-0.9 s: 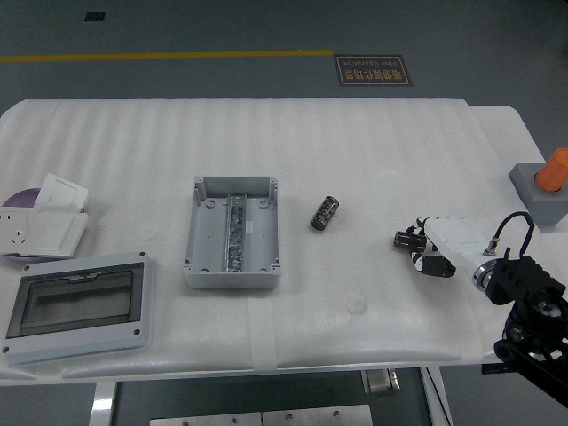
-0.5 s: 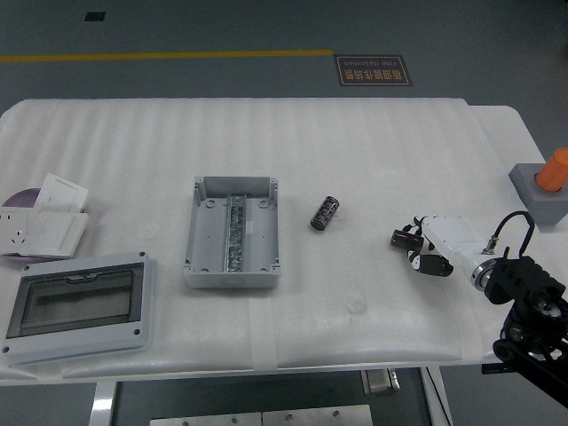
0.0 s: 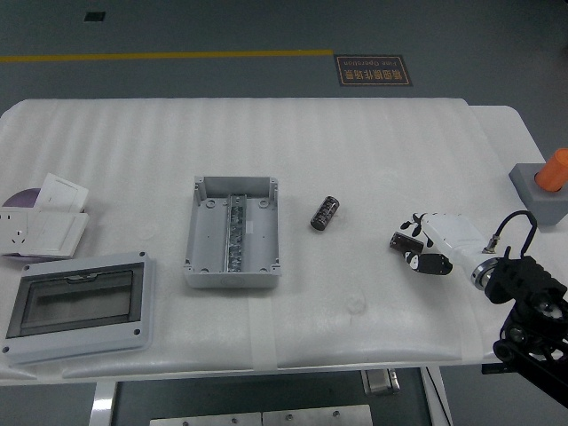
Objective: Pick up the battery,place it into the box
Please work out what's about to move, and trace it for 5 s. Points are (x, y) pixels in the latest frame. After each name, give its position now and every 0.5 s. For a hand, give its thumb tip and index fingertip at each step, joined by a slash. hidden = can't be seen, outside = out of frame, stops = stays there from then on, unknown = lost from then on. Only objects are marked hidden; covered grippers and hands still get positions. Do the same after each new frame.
black cylindrical battery: (406, 244) (406, 244) (406, 248) (406, 246) (409, 246) (406, 240) (362, 205) (287, 191) (255, 215) (243, 245) (254, 267)
white five-fingered robot hand: (406, 253)/(401, 227) (398, 253)/(400, 229) (393, 260)/(399, 233) (394, 258)/(401, 231) (400, 254)/(403, 232) (399, 248)/(399, 227) (361, 214)/(356, 190) (289, 198)/(277, 175) (256, 223)/(241, 191) (246, 227)/(235, 189) (286, 211)/(289, 174)

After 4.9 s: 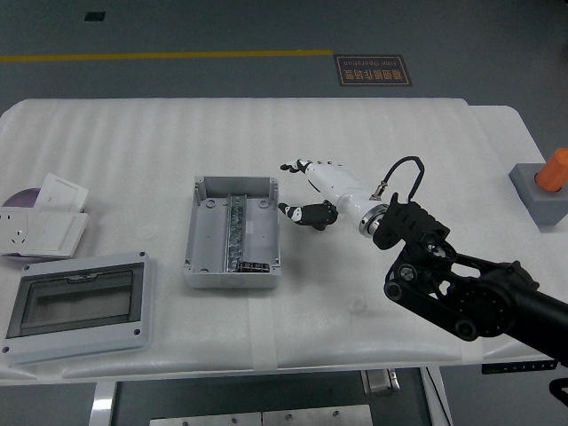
black cylindrical battery: (325, 213) (334, 218) (335, 219) (339, 222) (338, 225) (339, 226) (335, 219) (284, 211) (250, 214) (251, 228) (264, 235)
white five-fingered robot hand: (280, 205)/(281, 168) (314, 235)/(318, 199) (313, 233)/(323, 197) (316, 239)/(325, 201) (327, 236)/(323, 202) (328, 237)/(324, 208) (324, 231)/(319, 203) (274, 226)/(266, 197) (240, 230)/(228, 199) (232, 237)/(222, 198) (265, 213)/(266, 166)

